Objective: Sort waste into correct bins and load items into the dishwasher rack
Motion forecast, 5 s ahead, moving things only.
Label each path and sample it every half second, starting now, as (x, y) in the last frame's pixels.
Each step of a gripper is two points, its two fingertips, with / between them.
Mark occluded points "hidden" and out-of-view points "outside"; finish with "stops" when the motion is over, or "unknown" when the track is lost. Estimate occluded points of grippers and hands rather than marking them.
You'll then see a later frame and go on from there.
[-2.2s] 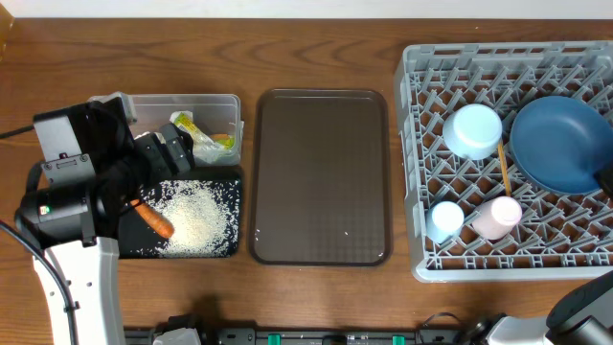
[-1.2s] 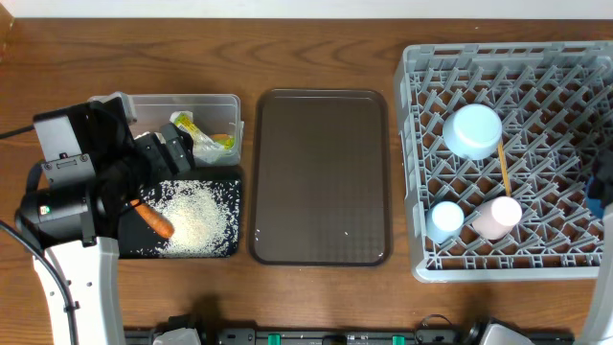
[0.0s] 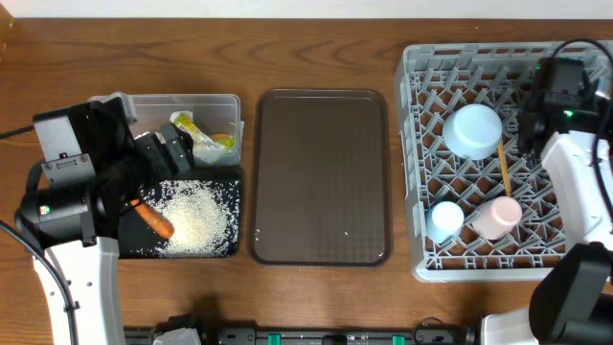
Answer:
dark blue bowl: hidden (609, 169) (580, 179) (551, 189) stops
robot's left gripper: (144, 159)/(189, 139) (143, 159)/(189, 139) (143, 159)/(189, 139) (143, 159)/(189, 139) (143, 159)/(189, 139) (144, 159)/(189, 139) (144, 159)/(189, 139) (144, 159)/(189, 139) (143, 159)/(189, 139) (143, 159)/(189, 139) (150, 169)/(196, 150)
robot's right gripper: outside (589, 123)/(594, 121) (539, 120)/(568, 103) (509, 105)/(563, 89) (453, 98)/(516, 88) (439, 129)/(496, 119) (438, 142)/(494, 132) stops

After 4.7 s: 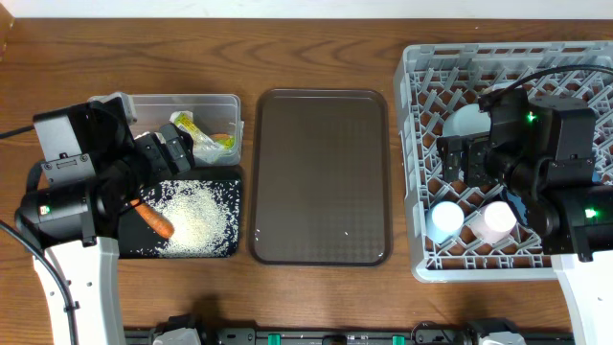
robot's left gripper: (143, 159)/(189, 139) (159, 183)/(208, 170) (182, 231)/(231, 227) (194, 253)/(239, 250) (202, 260)/(244, 257) stops
robot's right gripper: (438, 142)/(494, 132) (442, 147)/(499, 137) (482, 189)/(556, 173) (501, 193)/(579, 183) (505, 192)/(584, 184) (509, 188)/(585, 187) (463, 223)/(520, 223) (453, 242)/(505, 242) (464, 242)/(520, 245) (465, 219)/(520, 222) (479, 184)/(540, 189)

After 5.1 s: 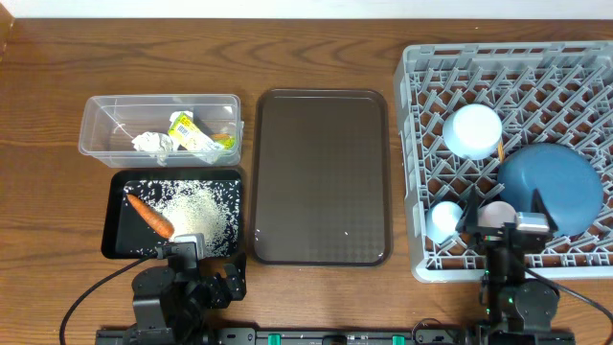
robot's left gripper: (202, 259)/(244, 256) (202, 259)/(244, 256) (202, 259)/(244, 256) (202, 259)/(244, 256) (202, 259)/(244, 256) (202, 259)/(244, 256) (202, 259)/(244, 256) (202, 259)/(244, 256) (202, 237)/(245, 238) (167, 184)/(221, 192) (185, 191)/(233, 197)
robot's right gripper: (472, 187)/(531, 191) (463, 195)/(518, 197) (451, 195)/(506, 194) (465, 193)/(520, 197) (453, 196)/(507, 196) stops

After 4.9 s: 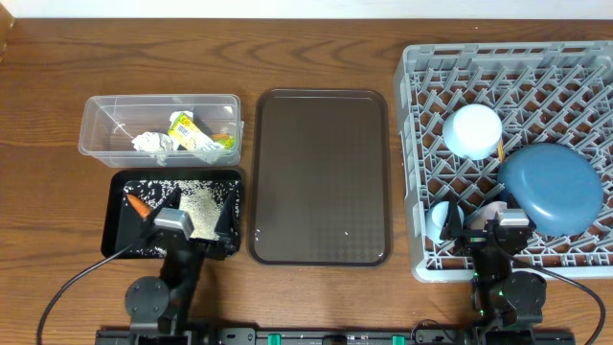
robot's left gripper: (182, 189)/(232, 196) (189, 194)/(236, 200) (185, 193)/(235, 201) (181, 194)/(231, 199) (174, 196)/(222, 194) (154, 183)/(206, 181) (172, 198)/(219, 193) (171, 197)/(220, 195) stops

